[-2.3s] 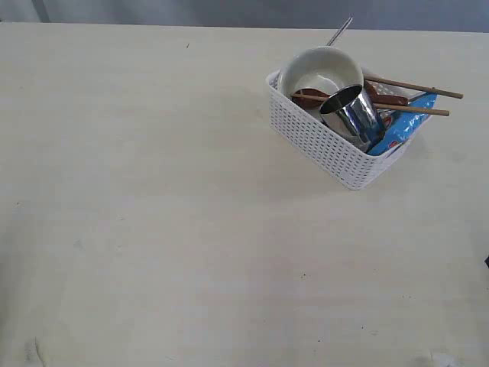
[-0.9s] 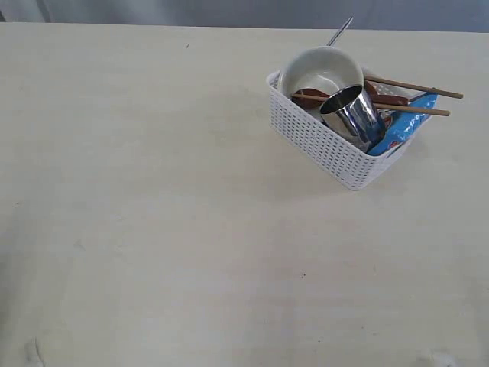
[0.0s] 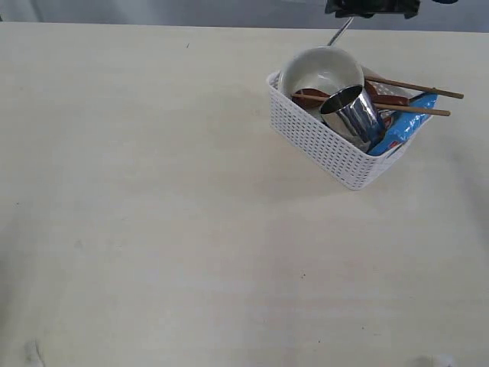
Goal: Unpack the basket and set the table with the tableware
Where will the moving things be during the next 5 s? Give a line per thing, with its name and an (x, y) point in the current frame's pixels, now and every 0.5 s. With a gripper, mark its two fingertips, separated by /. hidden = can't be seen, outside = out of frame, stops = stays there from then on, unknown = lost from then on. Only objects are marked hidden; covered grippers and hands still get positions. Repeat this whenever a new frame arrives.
silver table knife: (324, 52) (324, 52) (324, 52) (324, 52) (329, 47) (341, 36) (353, 24) (380, 8) (375, 12) (272, 66) (230, 90)
robot's right gripper: (331, 8)/(339, 12) (334, 10)/(361, 28) (335, 28)/(353, 39) (342, 27)/(345, 29) (343, 20)/(345, 22) (344, 9)/(347, 11) outside outside outside outside (220, 1)/(222, 1)

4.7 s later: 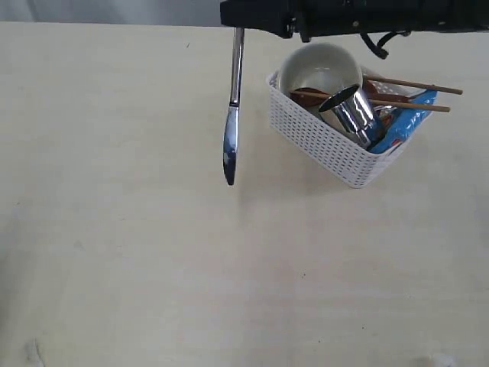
silver table knife: (235, 97) (227, 86) (227, 86) (227, 86) (227, 86) (227, 86) (221, 84) (219, 84) (179, 97) (128, 114) (89, 135)
robot's left gripper: outside outside outside (117, 57)/(117, 57) (188, 68)/(240, 92) (216, 49)/(269, 74) (233, 54)/(242, 57) (233, 55)/(242, 58) (229, 69)/(237, 73) (179, 80)/(188, 83) (92, 129)/(101, 129)
robot's right gripper: (225, 12)/(226, 12) outside outside outside outside outside outside outside outside outside outside

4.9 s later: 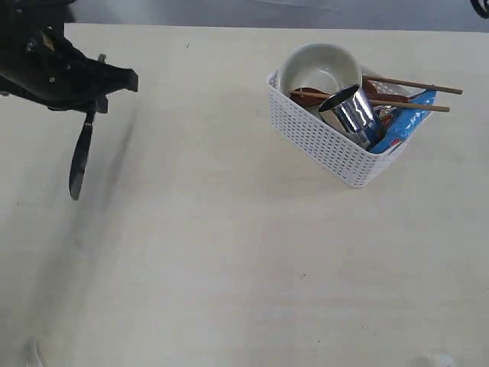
silver table knife: (87, 127) (96, 167) (96, 167) (98, 176) (106, 174) (107, 177) stops
robot's left gripper: (90, 108)/(98, 107) (96, 159)/(104, 158) (96, 159)/(104, 158) (96, 168)/(104, 168) (94, 163)/(114, 163) (90, 162)/(118, 161) (81, 98)/(111, 100) (149, 47)/(178, 57) stops
robot's right gripper: outside outside outside outside outside outside outside outside (397, 56)/(418, 42) (406, 73)/(424, 57) (400, 93)/(417, 77)

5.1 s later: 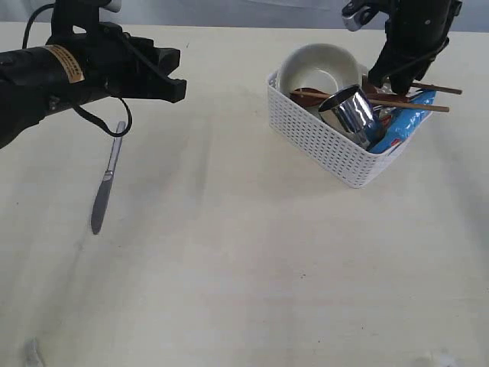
wooden chopstick: (392, 81) (391, 76) (396, 73) (407, 39) (403, 13) (380, 56) (344, 143) (313, 214) (302, 216) (294, 210) (292, 213)
robot's left gripper: (149, 48)/(177, 58) (149, 48)/(177, 58) (149, 48)/(177, 59) (149, 48)/(177, 59) (148, 51)/(177, 61) (141, 77)/(169, 88) (64, 88)/(95, 94) (44, 75)/(77, 81) stops
robot's right gripper: (400, 94)/(416, 78) (407, 88)/(410, 85) (411, 84)/(414, 81) (423, 52)/(426, 48) (407, 10)/(412, 6) (330, 45)/(336, 45) (305, 209)/(311, 209) (307, 228)/(313, 229) (298, 240)/(304, 241) (294, 236)/(299, 237) (292, 234)/(297, 234)

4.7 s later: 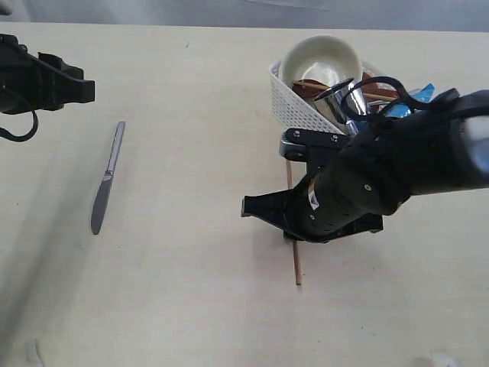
wooden chopstick: (293, 208) (291, 216) stops
wooden chopstick: (368, 95) (368, 95) (368, 95) (368, 95) (368, 95) (368, 95) (368, 95) (368, 95) (367, 95) (368, 92) (374, 82)
robot's right gripper: (292, 234)/(297, 234) (275, 231)/(312, 235) (287, 191)/(333, 192) (410, 10)/outside (402, 78)/(441, 53) (394, 103)/(427, 77) (399, 111)/(425, 88) (410, 105)/(424, 91) (406, 111)/(419, 98) (409, 117)/(421, 104) (414, 112)/(417, 108)

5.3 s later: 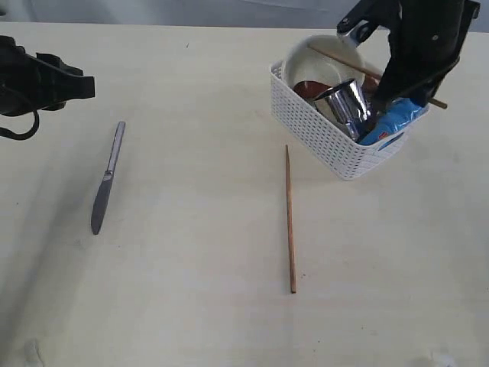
wooden chopstick: (377, 76) (388, 21) (367, 83) (311, 208) (310, 219) (318, 213) (319, 213) (316, 219) (313, 221) (308, 215) (301, 219)
robot's right gripper: (420, 100)/(424, 97) (412, 61)/(418, 59) (382, 148)/(388, 147) (314, 269)/(320, 269) (316, 276)/(321, 275) (324, 269)/(330, 268) (321, 266)/(327, 266) (321, 274)/(326, 274) (315, 272)/(321, 272) (313, 269)/(319, 269) (296, 264)/(328, 264)

